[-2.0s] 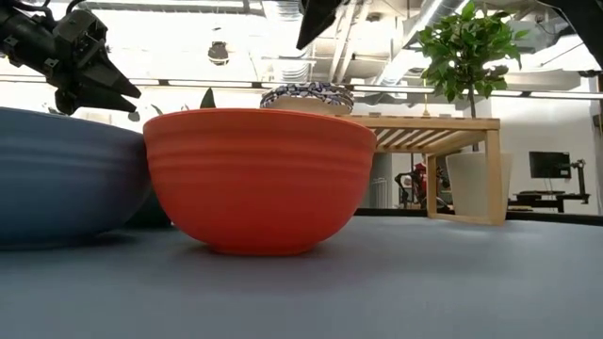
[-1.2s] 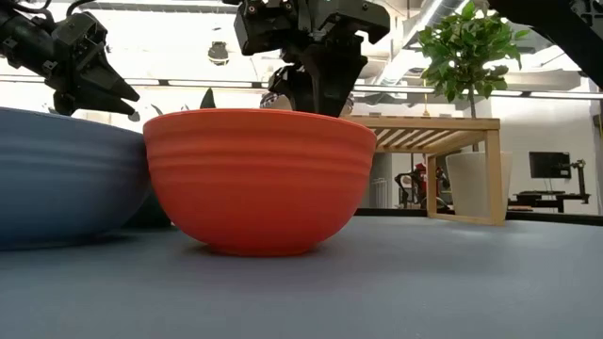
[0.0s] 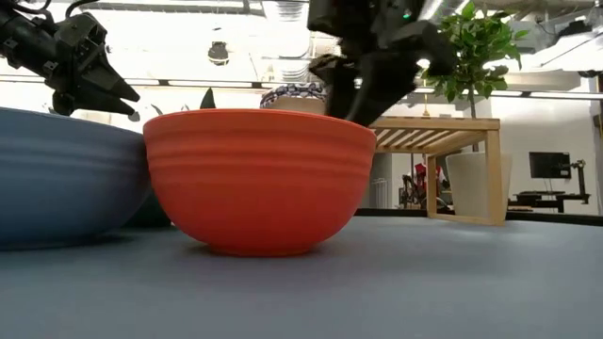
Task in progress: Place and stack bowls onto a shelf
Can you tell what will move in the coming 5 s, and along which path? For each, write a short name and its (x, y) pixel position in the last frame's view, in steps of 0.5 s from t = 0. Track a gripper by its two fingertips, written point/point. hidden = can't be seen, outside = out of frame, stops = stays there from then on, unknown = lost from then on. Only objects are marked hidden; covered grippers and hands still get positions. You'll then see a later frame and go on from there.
pink bowl: hidden hidden (302, 116) (314, 65) (352, 34) (406, 74) (403, 84) (401, 95) (398, 99) stops
robot's right gripper: (344, 138)/(322, 136) (338, 203)/(321, 194) (332, 172)/(331, 172) (318, 56)/(318, 56) (371, 7)/(370, 7) (413, 88)/(413, 88) (423, 108)/(422, 108) (417, 102)/(414, 100) (391, 57)/(393, 58) (368, 9)/(373, 30) (328, 143)/(334, 152)

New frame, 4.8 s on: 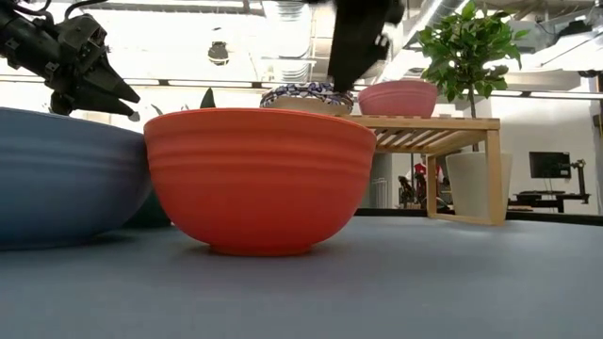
red-orange bowl: (260, 181) (257, 179) (257, 179) (261, 179) (284, 179) (321, 170) (365, 177) (412, 183) (419, 188) (417, 191) (415, 187)
robot's right gripper: (330, 79)/(336, 95) (330, 166)/(336, 175) (301, 97)/(308, 115) (306, 155)/(313, 166) (311, 160)/(315, 169) (327, 168)/(327, 168) (378, 125)/(378, 126) (444, 160)/(445, 160) (429, 163)/(436, 165) (413, 54)/(405, 83) (457, 179)/(437, 186)

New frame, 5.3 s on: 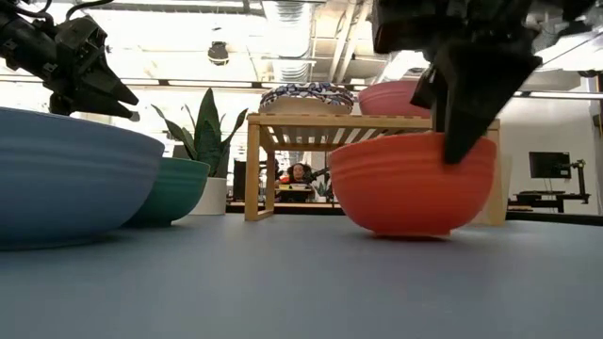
red-orange bowl: (413, 183) (400, 88) (379, 9) (388, 36) (395, 63) (397, 72) (399, 80) (399, 83) (399, 87) stops
robot's right gripper: (448, 164)/(439, 170) (415, 57)/(414, 59) outside (384, 34)/(384, 34) (392, 58)/(392, 58) (394, 69)/(394, 69) (394, 69)/(394, 70) (394, 66)/(396, 72) (388, 61)/(389, 63) (384, 46)/(384, 46) (384, 76)/(384, 75)

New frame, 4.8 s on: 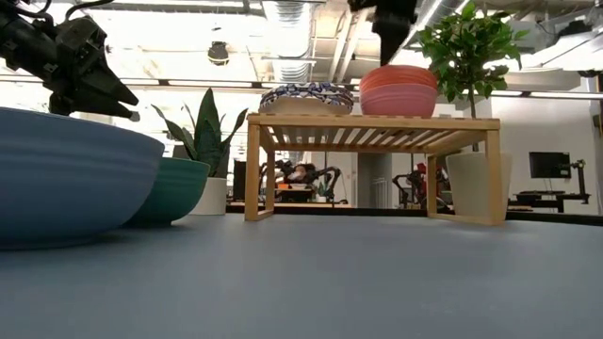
teal green bowl: (151, 191) (151, 191) (151, 191) (151, 191) (151, 191) (151, 191) (165, 185) (174, 151) (230, 58) (333, 30) (386, 60)
robot's right gripper: (384, 65)/(384, 65) (385, 79)/(385, 78) (323, 11)/(323, 12) (235, 67)/(230, 64) (200, 113)/(189, 105) (197, 162)/(184, 151) (199, 170)/(194, 167) (193, 151)/(192, 151) (224, 9)/(224, 9) outside (386, 54)/(386, 54)

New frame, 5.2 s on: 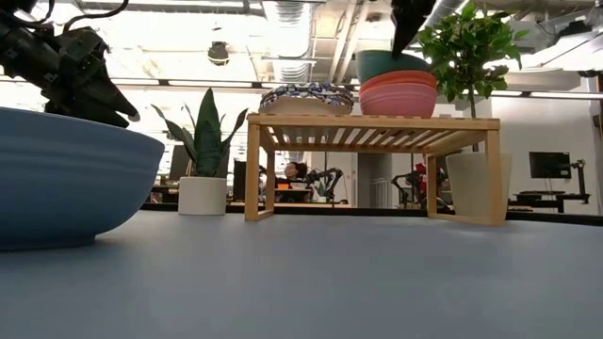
teal green bowl: (393, 72) (400, 75) (400, 77) (398, 81) stops
robot's left gripper: (128, 123)/(135, 113) (128, 123)/(135, 113) (128, 123)/(135, 113) (128, 123)/(135, 113) (128, 123)/(135, 113) (128, 123)/(135, 113) (125, 107)/(121, 84) (98, 152)/(89, 130) (95, 182)/(85, 162) (149, 131)/(138, 105) (98, 163)/(75, 143)
robot's right gripper: (393, 59)/(393, 59) (402, 63)/(402, 63) (400, 64)/(400, 65) (398, 63)/(400, 66) (398, 56)/(400, 54) outside outside/(264, 6) (212, 34)/(209, 43) (211, 36)/(210, 44) (214, 36)/(214, 46) (216, 39)/(216, 48)

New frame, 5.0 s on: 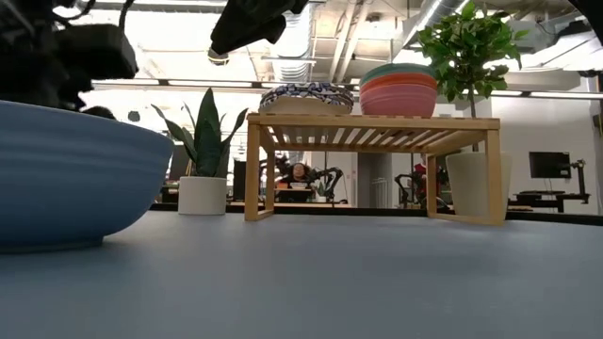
blue bowl: (51, 175) (49, 178) (106, 162) (167, 152) (178, 184) (177, 185) (177, 185) (177, 185) (193, 186) (212, 187) (224, 187)
robot's left gripper: (98, 163)/(75, 143) (110, 192)/(101, 188) (195, 149)/(195, 149) (218, 168)/(218, 168) (239, 152)/(229, 139) (245, 138)/(230, 120) (223, 125)/(207, 110) (173, 31)/(160, 7) outside (132, 17)/outside (132, 21)/outside
robot's right gripper: (216, 39)/(216, 48) (218, 41)/(219, 51) (239, 55)/(240, 65) (276, 61)/(272, 71) (274, 56)/(269, 67) (288, 34)/(277, 56) (284, 25)/(273, 47) (249, 29)/(236, 43) (255, 137)/(236, 137) (258, 153)/(250, 152) (251, 124)/(251, 124)

